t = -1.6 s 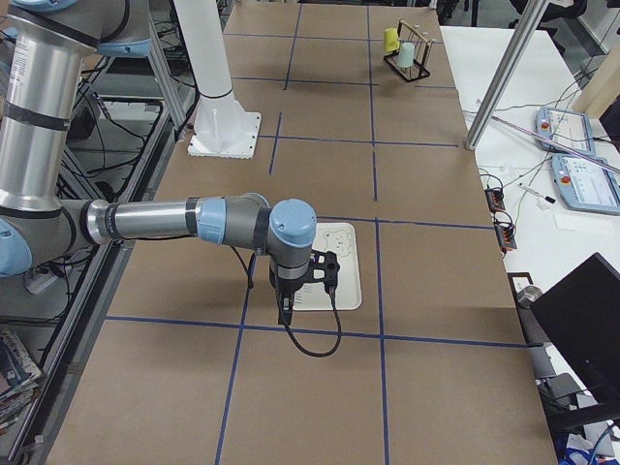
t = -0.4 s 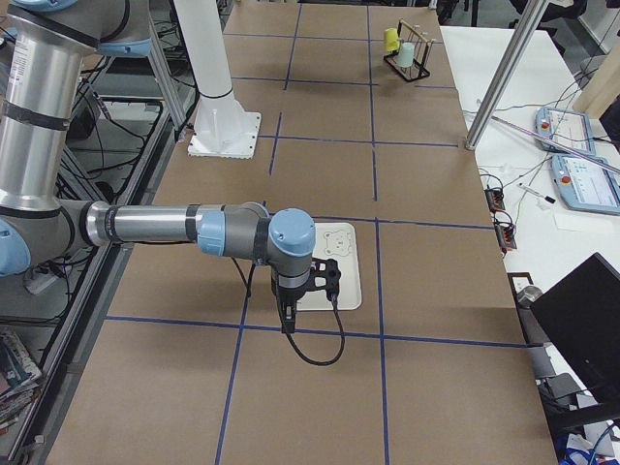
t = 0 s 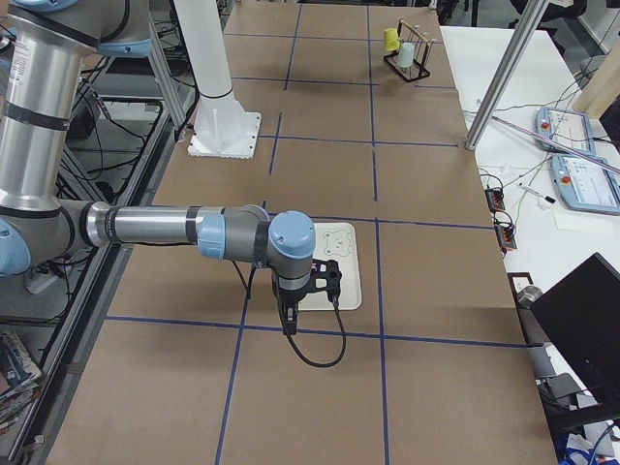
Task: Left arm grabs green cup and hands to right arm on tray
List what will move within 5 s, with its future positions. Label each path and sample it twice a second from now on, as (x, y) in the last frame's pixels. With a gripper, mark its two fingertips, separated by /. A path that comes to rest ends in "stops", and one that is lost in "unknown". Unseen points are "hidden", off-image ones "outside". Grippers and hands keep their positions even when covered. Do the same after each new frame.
robot's left gripper: outside outside outside (366, 4)/(366, 11) (392, 25)/(394, 34) (404, 38)/(408, 48) (403, 42)/(407, 54) (400, 46)/(403, 58) stops
robot's right gripper: (289, 296)/(289, 330) (290, 295)/(290, 329) (290, 289)/(290, 323) (293, 283)/(294, 317) stops

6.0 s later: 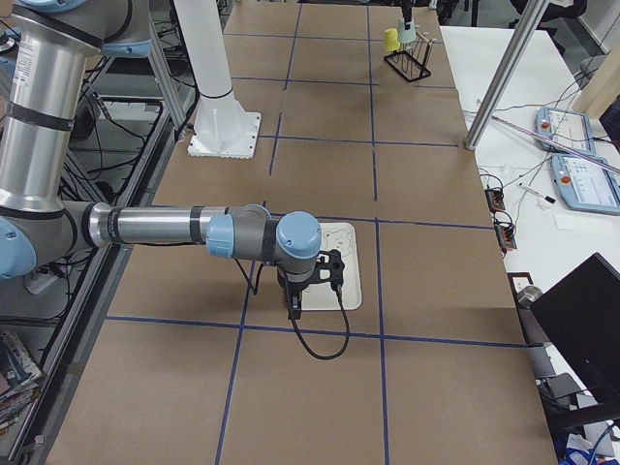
pale green cup: (407, 32) (387, 53) (367, 73) (349, 76) (332, 71) (330, 66) (329, 62) (325, 57) (317, 52) (309, 46) (306, 45)
robot's left gripper: (402, 26)/(404, 33) (392, 29)/(394, 35) (364, 68)/(367, 71) (336, 84)/(340, 81) (327, 74)/(332, 64) (327, 69)/(332, 56) (326, 67)/(332, 54) (323, 64)/(330, 50) (314, 57)/(321, 42) (305, 54)/(313, 38) (301, 55)/(308, 39)
robot's right gripper: (292, 279)/(293, 312) (300, 254)/(305, 286) (321, 219)/(331, 249) (340, 186)/(352, 214) (348, 141)/(358, 169) (356, 103)/(360, 133) (356, 83)/(355, 114) (336, 60)/(332, 91) (318, 40)/(314, 69) (313, 31)/(311, 60) (310, 29)/(308, 58)

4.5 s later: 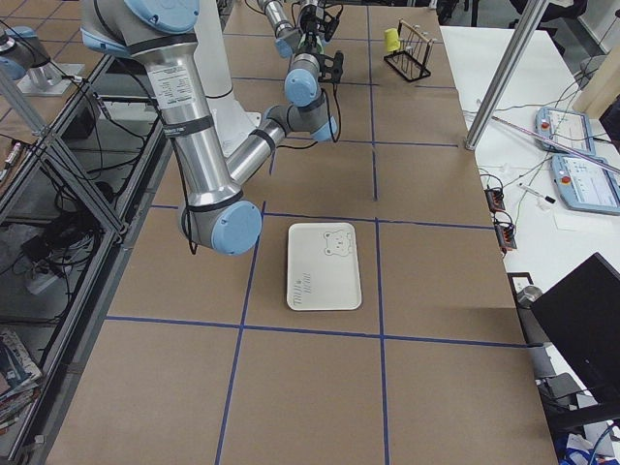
pale green cup: (309, 46) (306, 45) (304, 45) (304, 45) (303, 45) (304, 49) (315, 94) (323, 151) (325, 227) (327, 239) (329, 247)
robot's left gripper: (306, 54)/(314, 38) (301, 55)/(309, 39) (300, 55)/(308, 40) (299, 56)/(307, 40) (299, 55)/(308, 36) (300, 56)/(311, 33) (308, 62)/(319, 39) (337, 76)/(346, 61) (348, 77)/(353, 76) (342, 55)/(346, 63) (340, 53)/(343, 61)
robot's right gripper: (313, 32)/(311, 61) (311, 29)/(308, 58) (307, 27)/(305, 55) (305, 33)/(304, 45) (302, 40)/(302, 41) (300, 42)/(300, 43) (306, 77)/(306, 78) (328, 147)/(328, 148) (329, 220)/(329, 221) (329, 240)/(329, 241) (330, 239)/(330, 240)

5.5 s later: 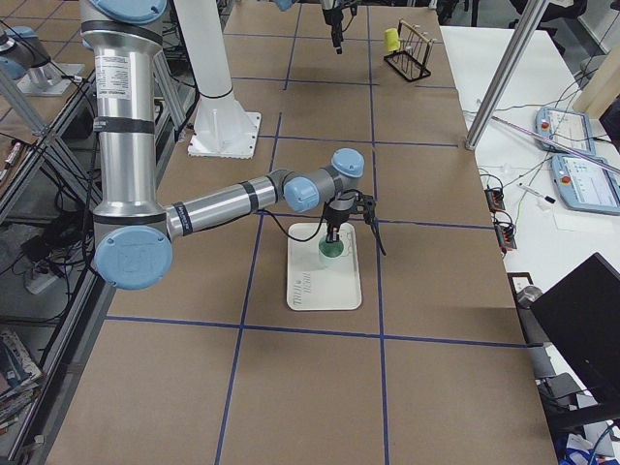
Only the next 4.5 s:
robot's left gripper: (339, 45)/(338, 56) (340, 27)/(335, 38) (344, 3)/(339, 11) outside/(339, 1) outside/(333, 3) stops
robot's right gripper: (329, 242)/(329, 244) (333, 233)/(333, 244) (341, 216)/(341, 243) (307, 266)/(308, 297) (292, 275)/(292, 308) (285, 283)/(287, 315) (289, 281)/(291, 313) (290, 280)/(292, 312) (293, 278)/(296, 310) (294, 277)/(297, 309)

